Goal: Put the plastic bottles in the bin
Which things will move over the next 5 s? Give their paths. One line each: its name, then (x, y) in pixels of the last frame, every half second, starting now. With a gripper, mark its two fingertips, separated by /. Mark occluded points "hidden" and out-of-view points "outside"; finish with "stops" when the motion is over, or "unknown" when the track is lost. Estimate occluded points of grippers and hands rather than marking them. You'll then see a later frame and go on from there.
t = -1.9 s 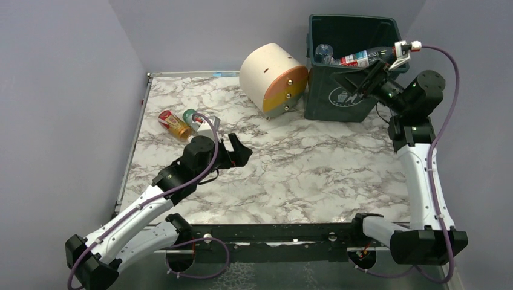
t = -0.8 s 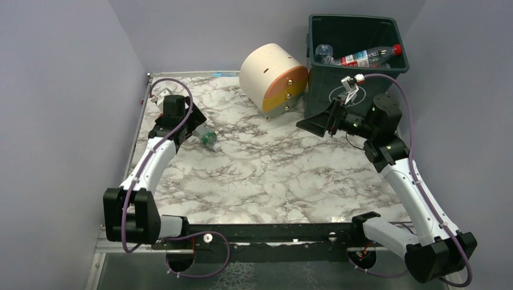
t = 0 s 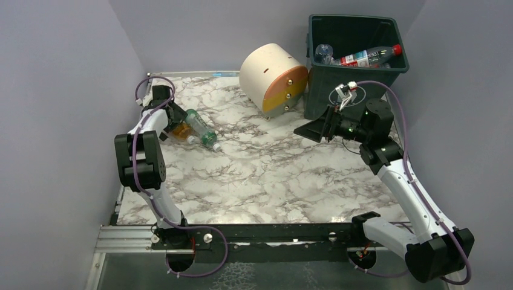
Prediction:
amber tea bottle with red label: (176, 126) (174, 129) (173, 134) (193, 135) (213, 137) (233, 141) (257, 150) (281, 160) (286, 162) stops
robot's left gripper: (166, 136)/(180, 120) (166, 138)/(179, 124) (168, 140)/(178, 129) (174, 141)/(186, 131) (186, 136)/(198, 127) (231, 146)/(244, 143) (262, 162)/(275, 165) (273, 162)/(287, 169) (274, 161)/(289, 169) stops
robot's right gripper: (295, 130)/(302, 127) (294, 133)/(300, 131) (293, 133)/(299, 131) (293, 133)/(299, 131) (293, 134)/(299, 132) (293, 134)/(300, 132) (290, 136)/(298, 137) (288, 139)/(297, 142) (286, 147)/(295, 149) (286, 150)/(294, 152) (286, 151)/(292, 153)

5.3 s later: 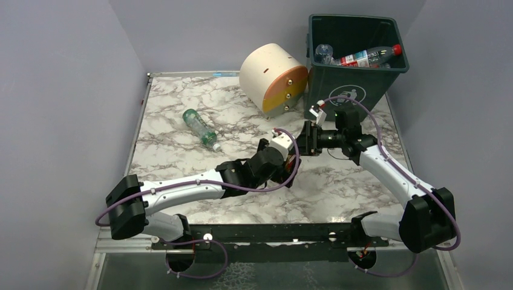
amber tea bottle with red label: (285, 163) (284, 152) (283, 142) (289, 103) (310, 57) (340, 38) (351, 33) (346, 38) (338, 44) stops
robot's left gripper: (274, 158)/(296, 171) (271, 153)/(294, 166) (262, 148)/(284, 160) (243, 144)/(268, 154) (239, 145)/(265, 154) (239, 146)/(264, 155) (241, 144)/(267, 154) (242, 144)/(267, 153) (242, 144)/(267, 153) (232, 140)/(257, 143) (206, 139)/(229, 135)
robot's right gripper: (286, 151)/(292, 153) (285, 151)/(292, 152) (286, 138)/(293, 139) (289, 94)/(299, 94) (315, 45)/(327, 47) (347, 29)/(360, 34) (365, 23)/(374, 32) (360, 21)/(372, 34) (368, 7)/(381, 17) (346, 56)/(354, 62) (310, 94)/(318, 95)

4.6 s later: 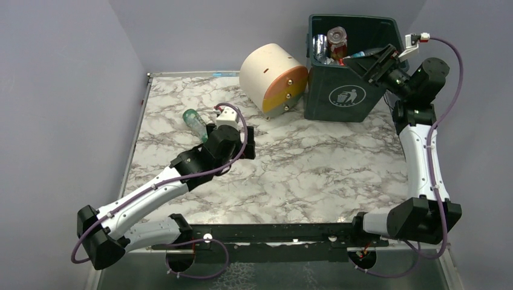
green tea bottle: (200, 129) (200, 129) (200, 129) (200, 129) (206, 130) (217, 133) (231, 139) (245, 146) (259, 149) (265, 152) (270, 155)
robot's left gripper: (229, 140)/(254, 143) (204, 139)/(227, 134) (197, 139)/(217, 131) (197, 139)/(216, 130) (200, 136)/(213, 130) (211, 140)/(224, 135) (227, 149)/(241, 147) (241, 155)/(254, 155) (253, 158)/(265, 161) (259, 162)/(270, 166) (263, 165)/(273, 170)
robot's right gripper: (344, 60)/(351, 66) (306, 99)/(314, 100) (297, 117)/(306, 116) (295, 122)/(304, 121) (294, 125)/(303, 125) (292, 130)/(301, 131) (290, 132)/(299, 134) (286, 133)/(295, 135) (277, 133)/(286, 135) (273, 129)/(281, 133) (269, 130)/(277, 133)

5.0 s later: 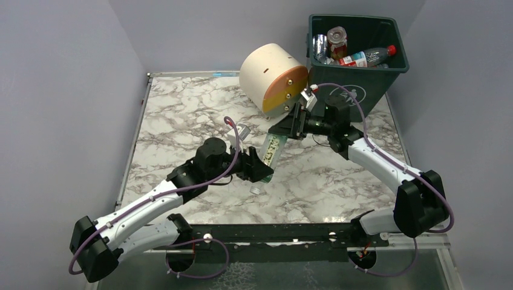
green tea bottle: (270, 155) (271, 156) (271, 156) (271, 156) (271, 158) (272, 159) (273, 131) (319, 69) (353, 43) (367, 34) (383, 29)
robot's left gripper: (263, 165)/(273, 170) (262, 165)/(273, 170) (262, 165)/(273, 171) (258, 164)/(273, 171) (256, 163)/(273, 170) (251, 159)/(268, 168) (244, 154)/(261, 164) (242, 156)/(260, 165) (242, 157)/(260, 166) (245, 155)/(263, 165) (245, 154)/(264, 164)
robot's right gripper: (269, 130)/(277, 133) (270, 131)/(275, 133) (270, 131)/(275, 133) (269, 132)/(275, 134) (269, 133)/(275, 135) (270, 134)/(277, 136) (277, 101)/(287, 101) (338, 38)/(349, 43) (385, 21)/(391, 31) (401, 14)/(410, 25) (417, 12)/(428, 24)

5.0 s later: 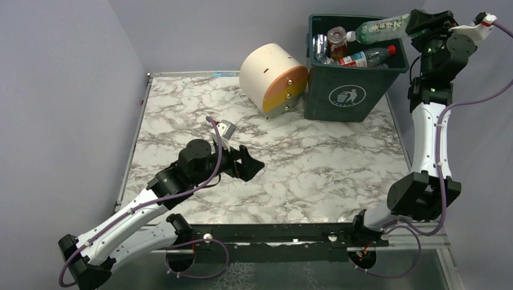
green tea bottle: (383, 29) (377, 38) (376, 43) (365, 49) stops
robot's left gripper: (245, 154)/(264, 164) (246, 153)/(264, 163) (247, 151)/(266, 160) (253, 140)/(273, 150) (247, 130)/(269, 139) stops
robot's right gripper: (416, 12)/(427, 24) (406, 6)/(423, 21) (385, 3)/(405, 15) (369, 48)/(388, 53) (353, 88)/(372, 91) stops

